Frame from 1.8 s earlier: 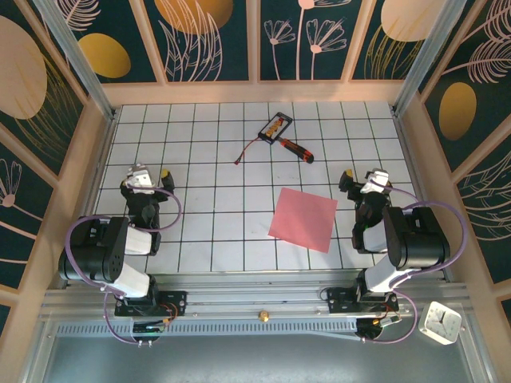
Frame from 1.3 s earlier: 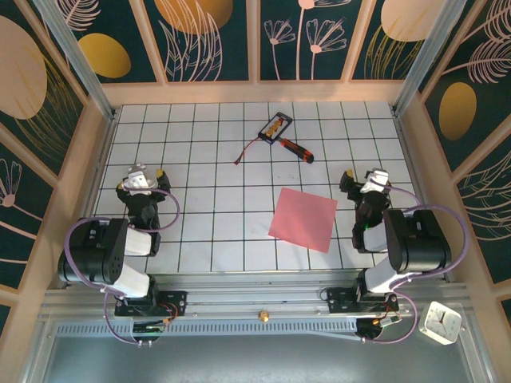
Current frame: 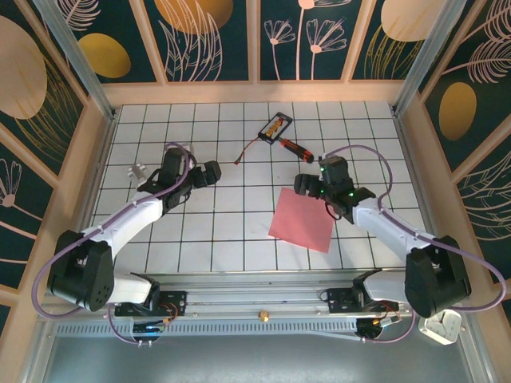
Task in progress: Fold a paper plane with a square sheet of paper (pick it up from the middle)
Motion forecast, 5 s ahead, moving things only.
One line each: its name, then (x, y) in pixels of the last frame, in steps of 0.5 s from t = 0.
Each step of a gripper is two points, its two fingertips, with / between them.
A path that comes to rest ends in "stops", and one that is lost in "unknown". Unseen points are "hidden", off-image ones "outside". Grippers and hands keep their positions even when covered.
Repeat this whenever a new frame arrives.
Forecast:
pink square paper: (303, 219) (303, 219) (303, 219) (278, 215) (256, 206) stops
robot's left gripper: (190, 175)/(214, 169) (211, 176)/(235, 172) (210, 181)/(234, 176) (204, 187)/(230, 182) (192, 187)/(218, 180) (235, 189)/(263, 189) (245, 204)/(271, 209) (241, 200)/(267, 207) (244, 202)/(269, 210) stops
robot's right gripper: (300, 181)/(325, 184) (280, 208)/(301, 204) (284, 223)/(295, 221) (262, 217)/(272, 216) (236, 196)/(249, 197) (316, 167)/(339, 175) (333, 174)/(354, 185) stops

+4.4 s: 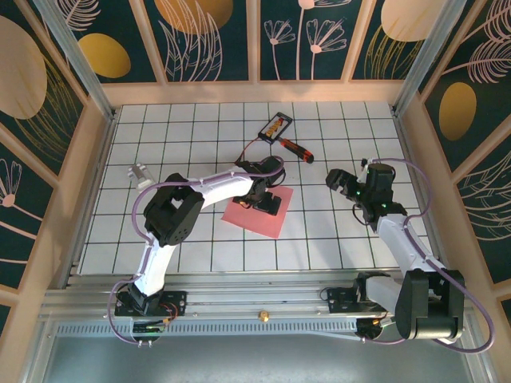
robot's left gripper: (245, 202)/(270, 210) (246, 202)/(270, 210) (247, 203)/(268, 210) (246, 204)/(268, 210) (245, 197)/(269, 204) (247, 211)/(273, 218) (247, 211)/(269, 216) (247, 208)/(271, 213) (248, 207)/(273, 215) (250, 208)/(272, 215) (253, 210)/(268, 214)
robot's right gripper: (331, 176)/(352, 186) (331, 176)/(352, 187) (331, 176)/(352, 187) (331, 176)/(351, 187) (299, 194)/(319, 199) (312, 191)/(333, 198) (312, 195)/(333, 203) stops

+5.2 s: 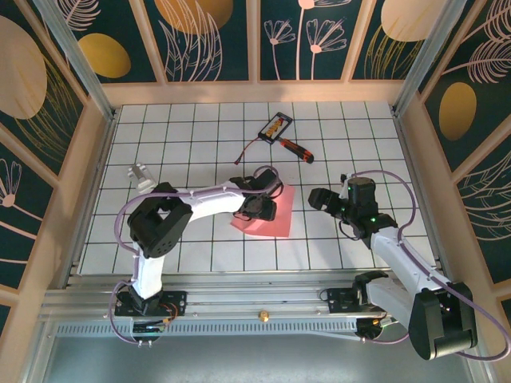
pink square paper: (263, 208) (273, 213) (269, 217) (254, 224) (247, 227) (247, 227) (247, 227) (248, 225) (250, 221) (254, 212) (257, 203)
robot's left gripper: (255, 211)/(269, 214) (246, 199)/(265, 195) (258, 205)/(271, 205) (235, 215)/(251, 215) (235, 212)/(253, 217) (241, 210)/(251, 234) (247, 214)/(252, 237) (248, 219)/(252, 235) (250, 218)/(254, 230) (252, 206)/(257, 214) (251, 193)/(258, 198)
robot's right gripper: (312, 196)/(333, 203) (294, 206)/(310, 212) (291, 222)/(299, 226) (283, 207)/(290, 209) (289, 193)/(295, 194) (310, 193)/(317, 195) (312, 197)/(319, 199) (313, 197)/(319, 199) (313, 197)/(319, 199) (294, 206)/(303, 207) (273, 208)/(283, 210)

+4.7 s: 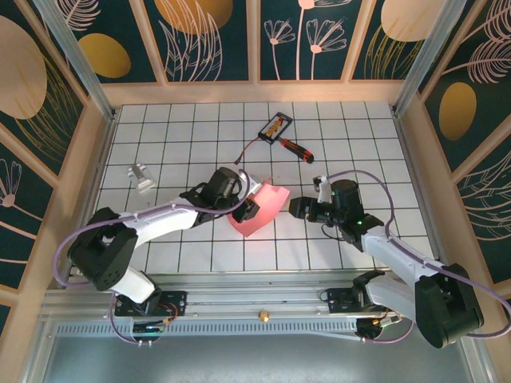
pink square paper: (256, 207) (257, 200) (256, 196) (257, 194) (260, 197) (251, 202) (225, 198) (223, 195) (226, 196) (234, 198) (241, 201)
robot's left gripper: (251, 201)/(257, 207) (250, 192)/(257, 196) (249, 191)/(256, 195) (243, 190)/(258, 196) (236, 196)/(257, 197) (232, 209)/(254, 206) (232, 208)/(258, 208) (208, 198)/(235, 197) (210, 199)/(235, 197) (211, 199)/(229, 198) (231, 202)/(242, 202)
robot's right gripper: (288, 205)/(299, 206) (268, 207)/(278, 210) (261, 205)/(267, 208) (264, 204)/(264, 204) (265, 199)/(265, 199) (269, 212)/(273, 214) (284, 202)/(294, 206) (287, 205)/(299, 209) stops

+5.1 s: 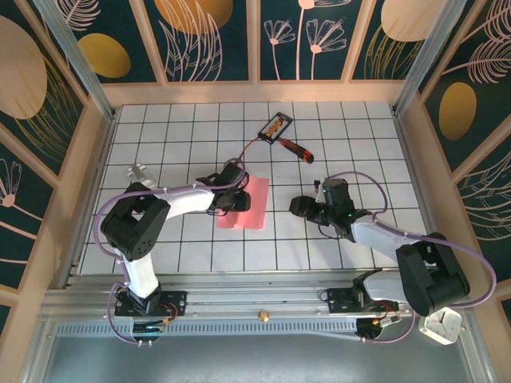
pink square paper: (243, 201) (248, 207) (254, 213) (259, 218) (258, 219) (257, 220) (259, 222) stops
robot's left gripper: (236, 204)/(245, 204) (256, 187)/(260, 186) (255, 212)/(258, 210) (247, 221)/(252, 217) (242, 221)/(257, 215) (240, 225)/(255, 223) (251, 231)/(257, 230) stops
robot's right gripper: (291, 206)/(303, 210) (303, 190)/(315, 194) (281, 205)/(289, 207) (263, 228)/(266, 229) (261, 230)/(263, 231) (261, 230)/(262, 230) (273, 213)/(278, 215) (277, 215)/(283, 217) (282, 207)/(288, 209) (293, 203)/(299, 206) (287, 209)/(293, 211)

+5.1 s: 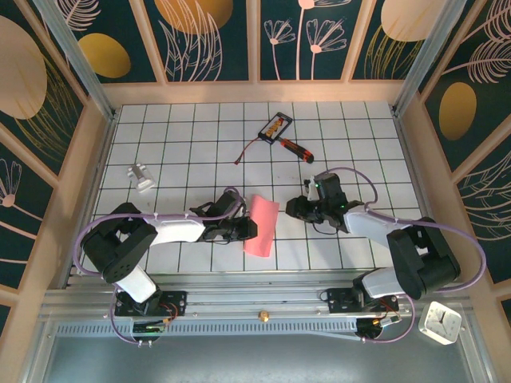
robot's left gripper: (252, 233)/(256, 233) (251, 234)/(254, 234) (251, 234)/(255, 233) (245, 228)/(259, 226) (248, 223)/(260, 222) (253, 228)/(257, 227) (253, 229)/(256, 229) (254, 230)/(256, 229) (254, 229)/(256, 229) (245, 230)/(256, 227) (246, 236)/(259, 234)
robot's right gripper: (286, 210)/(292, 212) (278, 210)/(283, 212) (268, 211)/(272, 213) (267, 211)/(271, 212) (267, 211)/(270, 212) (267, 208)/(271, 210) (271, 208)/(276, 210) (269, 227)/(273, 228) (267, 239)/(269, 239) stops

